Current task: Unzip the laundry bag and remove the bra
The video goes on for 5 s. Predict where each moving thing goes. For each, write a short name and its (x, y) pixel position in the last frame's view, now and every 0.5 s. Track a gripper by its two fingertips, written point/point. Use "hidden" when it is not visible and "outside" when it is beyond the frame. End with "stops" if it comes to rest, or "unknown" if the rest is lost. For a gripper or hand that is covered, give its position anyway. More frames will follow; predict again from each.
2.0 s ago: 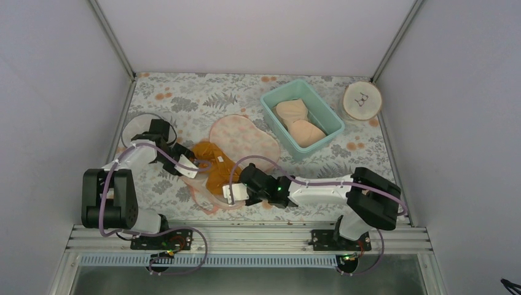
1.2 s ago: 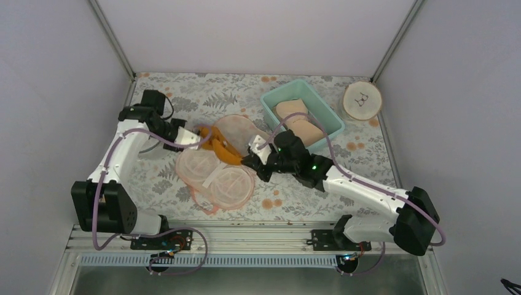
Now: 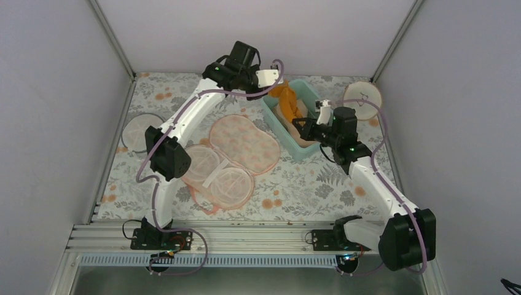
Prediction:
orange bra: (287, 102) (295, 114) (293, 115) (292, 114) (293, 115) (290, 118) (293, 123) (298, 123) (301, 122) stops
robot's left gripper: (271, 87)/(271, 88) (279, 98)/(279, 99) (280, 103)/(280, 104) (280, 103)/(280, 104) (277, 100)/(278, 101) (269, 98)/(269, 99) (272, 104)/(272, 105) (275, 104)/(275, 106) (277, 104)/(277, 106) stops
robot's right gripper: (293, 121)/(294, 121) (292, 129)/(299, 129) (284, 128)/(297, 127) (281, 120)/(291, 120) (293, 117)/(293, 117) (294, 127)/(294, 127) (301, 133)/(304, 133) (307, 125)/(316, 124) (312, 110)/(325, 108) (293, 114)/(302, 99) (287, 108)/(293, 94)

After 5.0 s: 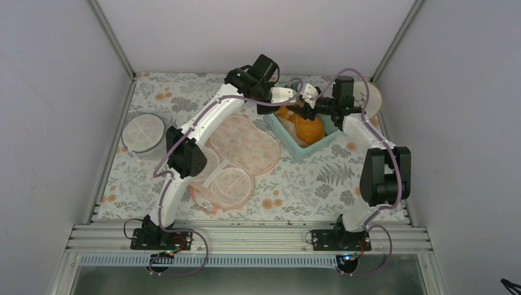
robot's left gripper: (279, 106)/(279, 108) (276, 108)/(276, 110) (277, 108)/(277, 110) (278, 99)/(279, 112) (264, 68)/(271, 93) (247, 74)/(256, 97) (248, 72)/(257, 95) (242, 75)/(252, 98) (212, 85)/(224, 107) (188, 121)/(202, 141) (174, 155)/(189, 172)
robot's right gripper: (287, 107)/(292, 93) (284, 110)/(288, 99) (283, 114)/(285, 103) (283, 109)/(283, 108) (283, 103)/(283, 103) (285, 107)/(285, 107) (295, 100)/(298, 101) (305, 91)/(315, 92) (294, 100)/(304, 101) (256, 109)/(270, 104) (245, 145)/(260, 138)

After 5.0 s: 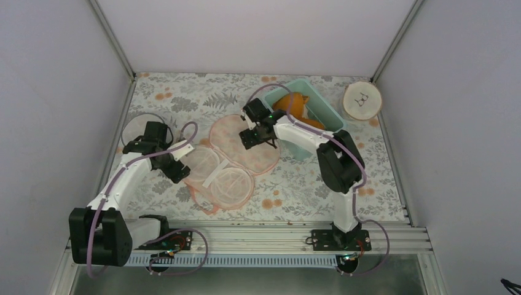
pink patterned mesh laundry bag: (228, 164) (228, 164) (228, 165) (229, 167) (240, 153) (236, 156) (233, 159) stops
robot's left gripper: (173, 156)/(188, 174) (169, 164)/(183, 179) (174, 166)/(188, 181) (177, 165)/(191, 179) (178, 152)/(191, 164) (199, 162)/(206, 171) (200, 161)/(207, 169) (192, 155)/(201, 162) (183, 130)/(197, 145) (144, 85)/(173, 99) (149, 130)/(177, 135)
robot's right gripper: (244, 143)/(259, 136) (236, 126)/(255, 117) (238, 125)/(244, 123) (240, 123)/(240, 123) (253, 107)/(254, 107) (228, 128)/(228, 128) (208, 135)/(209, 135) (201, 147)/(212, 148) (217, 125)/(240, 115) (250, 134)/(272, 126) (273, 143)/(295, 134)

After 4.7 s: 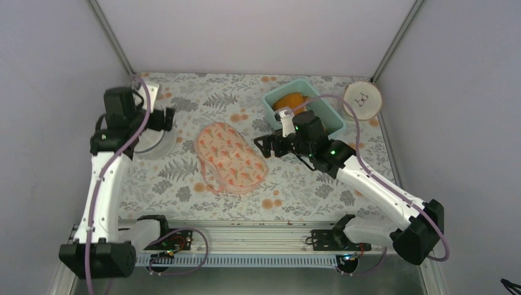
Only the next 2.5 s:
robot's left gripper: (144, 102)/(174, 110) (149, 128)/(177, 132) (158, 116)/(184, 124) (163, 120)/(188, 127) (166, 125)/(191, 132) (166, 123)/(191, 131)
robot's right gripper: (254, 141)/(276, 133) (302, 122)/(328, 117) (334, 126)/(359, 126) (326, 131)/(350, 128) (322, 130)/(346, 126) (322, 129)/(346, 125)

